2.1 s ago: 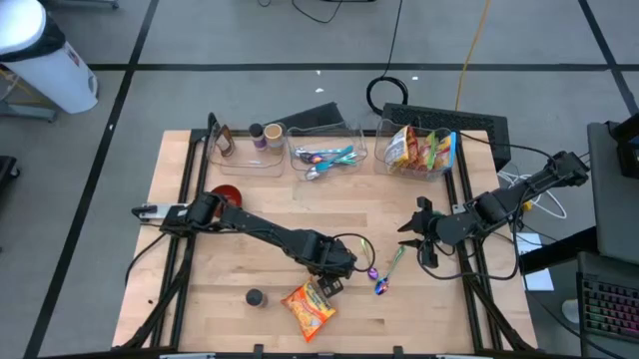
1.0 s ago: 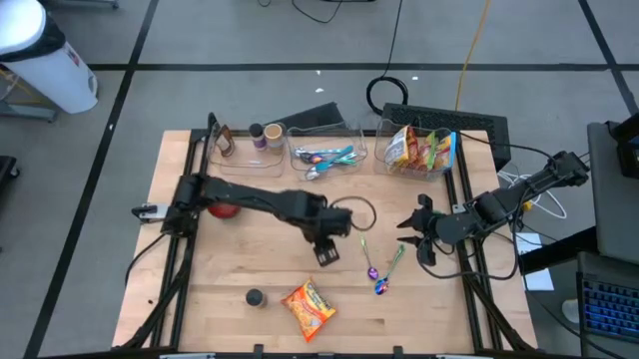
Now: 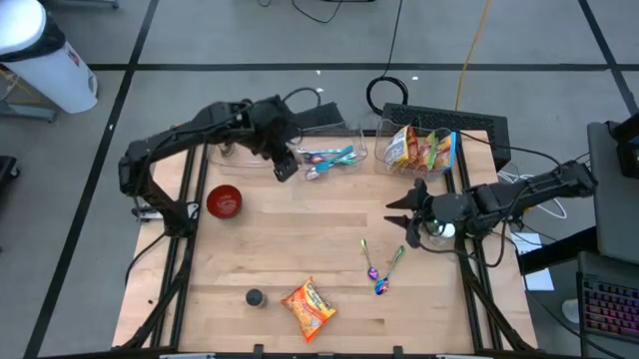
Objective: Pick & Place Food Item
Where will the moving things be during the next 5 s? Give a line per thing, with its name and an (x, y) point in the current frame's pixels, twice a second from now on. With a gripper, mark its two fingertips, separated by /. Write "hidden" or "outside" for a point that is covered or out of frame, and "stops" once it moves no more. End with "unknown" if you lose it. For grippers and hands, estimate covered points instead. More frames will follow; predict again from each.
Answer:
robot's left gripper: (291, 154)/(297, 164) (277, 137)/(283, 147) (258, 158)/(265, 166) (229, 162)/(238, 168) (231, 154)/(239, 161) (234, 139)/(243, 144) (239, 139)/(247, 145) (236, 134)/(244, 139) (238, 136)/(246, 141) stops
robot's right gripper: (384, 218)/(386, 208) (383, 209)/(386, 200) (381, 200)/(384, 192) (374, 200)/(378, 192) (370, 203)/(374, 195) (370, 203)/(374, 195) (370, 203)/(374, 195) (370, 203)/(374, 195) (370, 196)/(375, 188) stops

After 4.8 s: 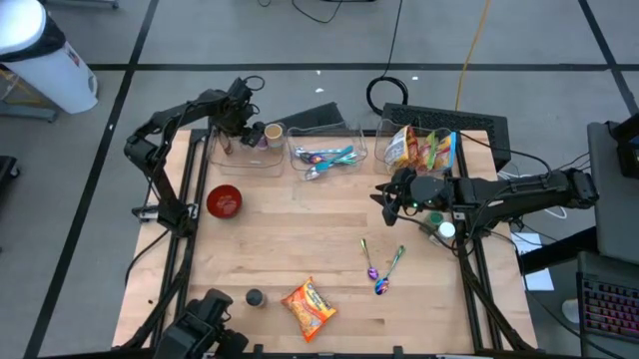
robot's left gripper: (238, 136)/(248, 142) (238, 132)/(249, 137) (250, 106)/(260, 110) (250, 66)/(258, 69) (231, 74)/(235, 83) (250, 133)/(245, 146) (266, 188)/(264, 201) (267, 231)/(267, 246) (268, 266)/(270, 284) (254, 281)/(261, 297) (251, 279)/(260, 294)
robot's right gripper: (370, 196)/(375, 188) (370, 196)/(375, 188) (370, 196)/(375, 188) (370, 196)/(375, 189) (370, 196)/(375, 189) (370, 196)/(375, 189) (371, 193)/(376, 187) (365, 188)/(370, 182) (363, 200)/(366, 193) (370, 231)/(371, 224) (379, 254)/(377, 249)

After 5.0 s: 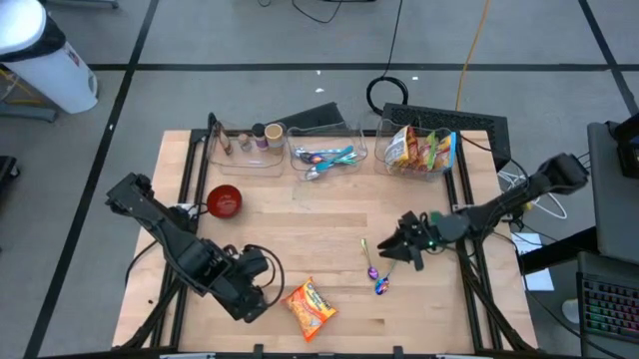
robot's left gripper: (251, 279)/(260, 294) (255, 274)/(264, 289) (253, 268)/(266, 293) (253, 270)/(268, 295) (242, 276)/(261, 298) (244, 283)/(263, 306) (245, 285)/(263, 307) (244, 286)/(262, 308) (247, 292)/(257, 303) (239, 297)/(247, 310) (243, 280)/(252, 290)

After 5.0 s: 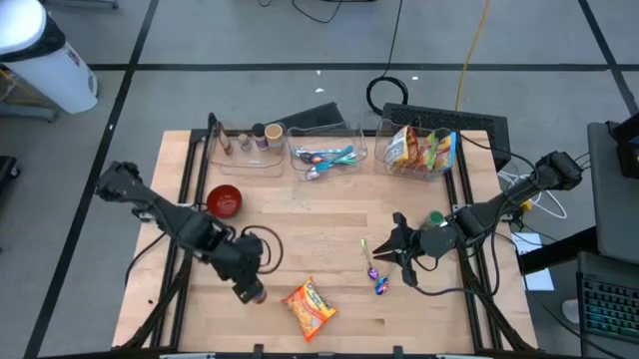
red spice jar with black lid: (256, 292) (283, 251) (288, 216) (277, 185) (266, 155) (246, 145) (230, 140) (231, 148) (232, 153) stops
robot's left gripper: (243, 280)/(252, 290) (274, 246)/(281, 256) (274, 198)/(281, 208) (262, 169)/(270, 179) (253, 149)/(261, 158) (234, 127)/(243, 135) (219, 136)/(230, 142) (226, 142)/(236, 148) (222, 151)/(234, 156) stops
robot's right gripper: (374, 258)/(373, 254) (372, 256)/(371, 252) (369, 250)/(369, 246) (364, 237)/(364, 234) (363, 232)/(363, 229) (365, 232)/(365, 229) (364, 223)/(364, 222) (363, 220)/(363, 220) stops

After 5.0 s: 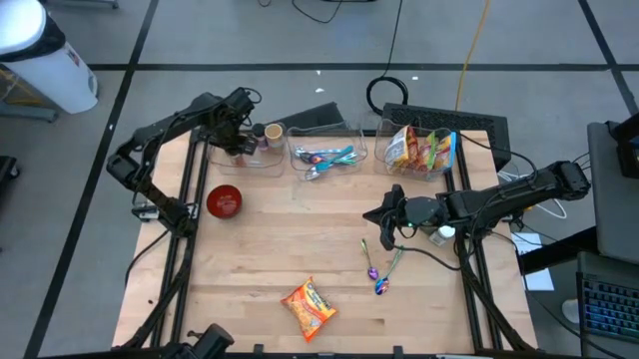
robot's left gripper: (226, 151)/(238, 154) (227, 150)/(239, 153) (228, 156)/(240, 159) (225, 158)/(240, 161) (230, 141)/(246, 145) (274, 132)/(282, 137) (326, 177)/(322, 189) (330, 187)/(319, 201) (343, 198)/(334, 211) (349, 221)/(343, 233) (355, 221)/(349, 233)
robot's right gripper: (363, 216)/(363, 216) (363, 216)/(363, 216) (363, 216)/(363, 216) (363, 216)/(363, 216) (363, 216)/(363, 216) (358, 208)/(358, 208) (355, 193)/(355, 190) (370, 236)/(367, 221) (399, 278)/(390, 268) (401, 280)/(393, 271) (392, 277)/(386, 269)

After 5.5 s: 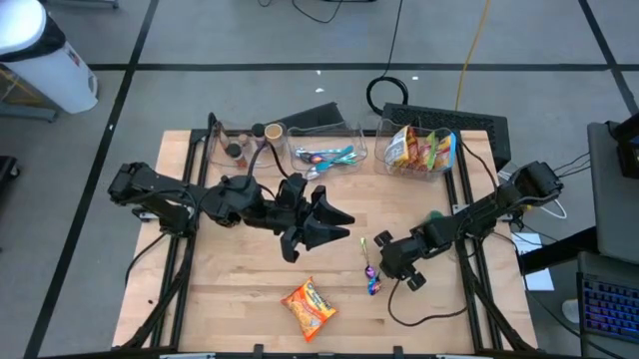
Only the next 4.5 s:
large iridescent spoon: (381, 271) (381, 271) (382, 271) (380, 266) (379, 250) (362, 187) (337, 152) (332, 151) stops
small purple spoon: (367, 259) (367, 259) (367, 259) (357, 243) stops
robot's left gripper: (355, 222)/(349, 234) (355, 222)/(349, 234) (355, 223)/(350, 235) (355, 223)/(350, 235) (356, 216)/(351, 227) (355, 176)/(355, 182) (332, 128)/(330, 131) (312, 111)/(307, 116) stops
robot's right gripper: (388, 276)/(382, 267) (384, 271)/(379, 263) (385, 272)/(382, 268) (383, 268)/(383, 267) (384, 252)/(384, 252) (365, 190)/(365, 190) (342, 156)/(342, 156) (327, 141)/(327, 141) (329, 149)/(329, 149) (332, 154)/(332, 153)

